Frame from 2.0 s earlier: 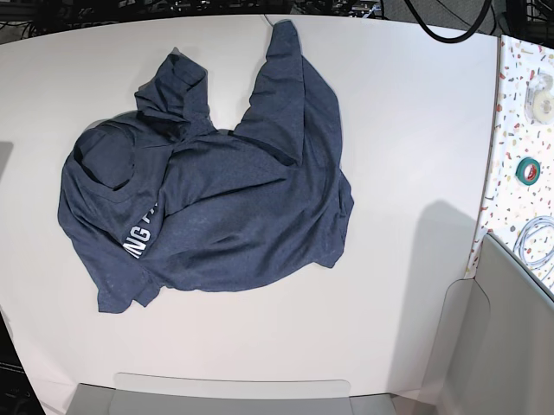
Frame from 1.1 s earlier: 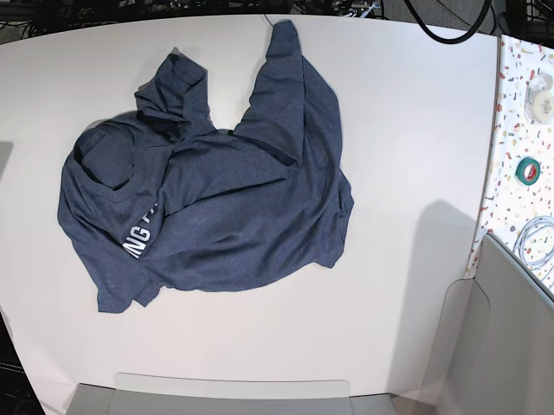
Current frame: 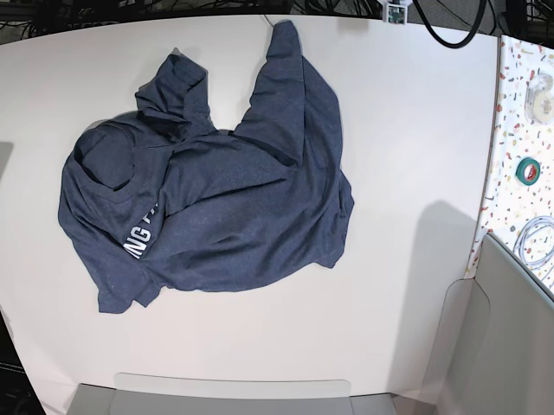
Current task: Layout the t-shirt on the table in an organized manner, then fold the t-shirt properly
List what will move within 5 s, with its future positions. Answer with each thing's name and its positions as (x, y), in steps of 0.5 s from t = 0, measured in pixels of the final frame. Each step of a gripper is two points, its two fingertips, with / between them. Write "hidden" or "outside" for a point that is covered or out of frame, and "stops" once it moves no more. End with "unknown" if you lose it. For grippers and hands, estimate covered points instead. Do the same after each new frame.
robot's left gripper: (381, 8)/(381, 8) (393, 48)/(393, 48) (392, 102)/(392, 102) (298, 155)/(291, 153) (221, 146)/(208, 136) (222, 141)/(209, 131) (226, 134)/(213, 124) (227, 133)/(215, 123) (231, 129)/(219, 120) stops
robot's right gripper: outside outside (112, 45)/(112, 45) (62, 113)/(62, 113) (15, 171)/outside (54, 187)/(28, 210) (64, 163)/(57, 195) (53, 211)/(48, 243) (41, 175)/(41, 208) (45, 151)/(46, 183) (55, 166)/(53, 194)

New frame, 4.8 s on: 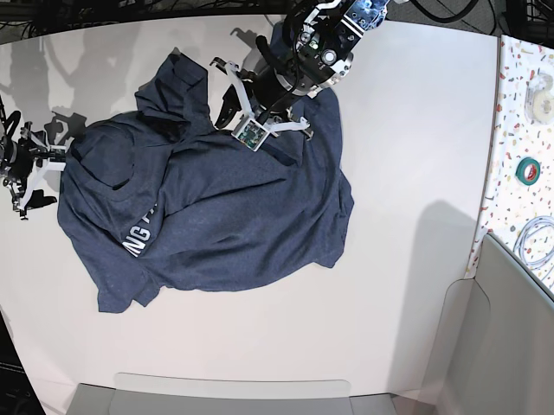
navy blue t-shirt: (210, 190) (210, 190) (210, 190) (210, 190) (210, 190) (217, 192) (225, 194) (234, 196) (266, 209) (283, 215) (280, 214)
robot's left gripper: (231, 129)/(219, 120) (227, 130)/(215, 120) (193, 131)/(182, 109) (193, 153)/(181, 129) (172, 158)/(159, 134) (169, 155)/(156, 131) (168, 142)/(167, 141) (226, 226)/(224, 225) (343, 313)/(342, 313) (355, 316)/(354, 315) (351, 306)/(350, 306)
robot's right gripper: (53, 163)/(51, 194) (58, 170)/(58, 170) (59, 167)/(59, 167) (60, 167)/(60, 168) (63, 170)/(63, 170) (63, 170)/(63, 170) (83, 182)/(83, 182) (115, 252)/(115, 252) (197, 328)/(197, 328) (273, 213)/(267, 222) (302, 193)/(291, 213)

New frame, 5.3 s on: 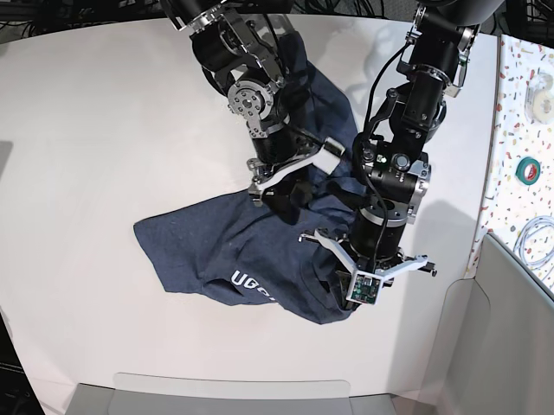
navy blue t-shirt: (279, 213) (279, 213) (284, 212) (284, 212) (284, 212) (284, 215) (284, 215) (284, 215) (294, 216) (320, 225) (339, 264)
robot's left gripper: (346, 303)/(345, 302) (345, 304)/(344, 304) (345, 305)/(344, 304) (345, 304)/(344, 304) (345, 304)/(344, 304) (345, 304)/(344, 304) (345, 304)/(344, 304) (345, 304)/(344, 304) (345, 304)/(344, 304) (417, 323)/(416, 323) (473, 367)/(472, 367)
robot's right gripper: (291, 201)/(280, 220) (288, 208)/(274, 226) (299, 191)/(287, 209) (283, 211)/(269, 228) (293, 205)/(279, 223) (291, 205)/(278, 223) (285, 229)/(272, 248) (280, 225)/(273, 236) (272, 265)/(271, 266) (240, 300)/(239, 301) (235, 364)/(233, 365)

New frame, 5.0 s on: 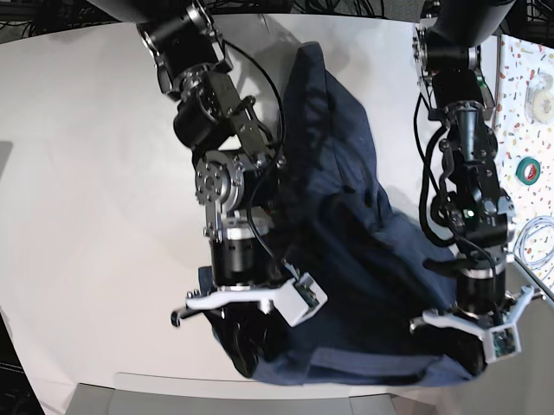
navy blue t-shirt: (339, 264) (378, 303) (407, 311) (435, 276) (452, 270) (307, 259) (248, 218) (242, 211) (233, 208) (225, 204) (226, 205)
robot's left gripper: (473, 367)/(472, 367) outside outside outside outside outside (194, 351)/(193, 350) (186, 296)/(185, 295) (155, 268)/(125, 238) (298, 288)/(262, 279) (375, 226)/(362, 225)
robot's right gripper: (235, 364)/(233, 365) outside (261, 386)/(259, 386) (400, 298)/(399, 299) (448, 323)/(446, 324) (198, 271)/(196, 271) (96, 147)/(94, 147) (106, 132)/(105, 132) (81, 115)/(50, 99) (6, 143)/outside (102, 204)/(101, 204)

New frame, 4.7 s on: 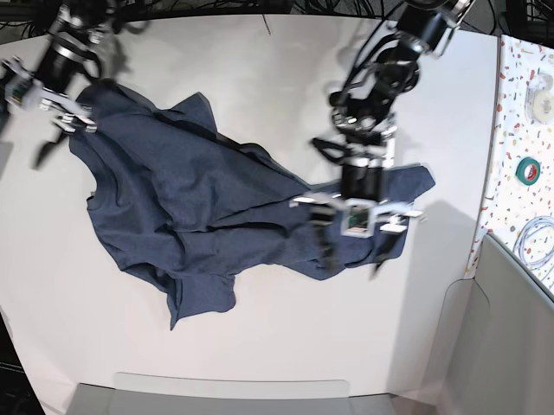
navy blue t-shirt: (226, 205) (226, 205) (226, 205) (226, 205) (226, 205) (226, 205) (226, 205) (226, 205) (225, 204) (223, 199) (219, 188)
robot's left gripper: (359, 276)/(323, 271) (374, 200)/(361, 199) (306, 113)/(299, 115) (272, 141)/(259, 146) (274, 123)/(261, 128) (320, 143)/(315, 145) (340, 139)/(331, 142) (344, 139)/(336, 141) stops
robot's right gripper: (38, 161)/(7, 137) (103, 228)/(102, 227) (95, 216)/(94, 215) (103, 214)/(102, 214) (122, 197)/(121, 197) (171, 104)/(171, 104) (226, 93)/(201, 91) (195, 103)/(175, 91) (189, 114)/(180, 107) (187, 83)/(187, 83) (169, 49)/(168, 49)

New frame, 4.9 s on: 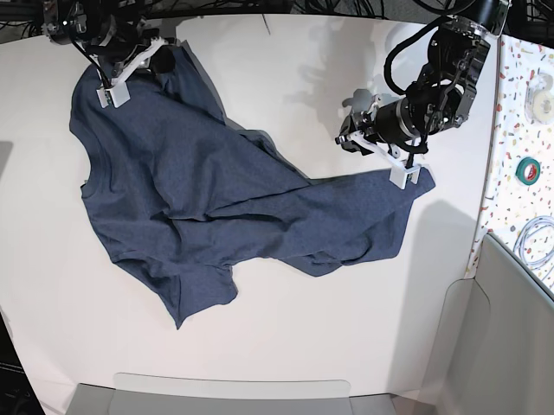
navy blue t-shirt: (220, 189) (217, 184) (214, 180) (213, 177) (213, 177) (213, 177) (209, 177) (199, 177) (191, 177) stops
robot's left gripper: (344, 140)/(336, 142) (345, 141)/(336, 143) (345, 148)/(337, 150) (353, 150)/(344, 152) (359, 151)/(350, 152) (358, 150)/(349, 152) (358, 150)/(350, 152) (359, 150)/(350, 152) (361, 152)/(352, 154) (417, 171)/(399, 181) (393, 163)/(373, 171)
robot's right gripper: (174, 59)/(174, 59) (134, 38)/(134, 38) (142, 33)/(141, 33) (180, 26)/(168, 30) (163, 93)/(152, 94) (135, 162)/(135, 162) (99, 168)/(99, 168) (95, 180)/(95, 180) (68, 223)/(68, 223) (113, 224)/(113, 224) (131, 163)/(131, 163)

